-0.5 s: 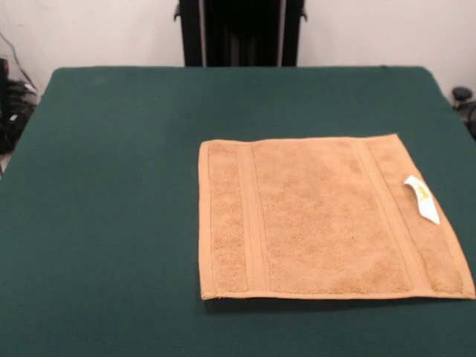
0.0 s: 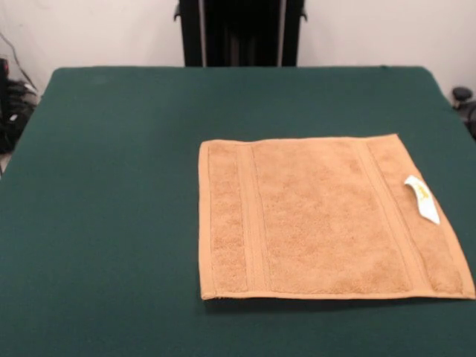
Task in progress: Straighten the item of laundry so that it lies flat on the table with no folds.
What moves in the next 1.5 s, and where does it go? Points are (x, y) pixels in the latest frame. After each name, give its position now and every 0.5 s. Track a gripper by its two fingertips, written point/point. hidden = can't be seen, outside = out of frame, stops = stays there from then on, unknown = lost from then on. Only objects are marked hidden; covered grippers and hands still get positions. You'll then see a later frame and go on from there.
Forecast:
gripper: outside outside outside (178, 17)/(152, 24)

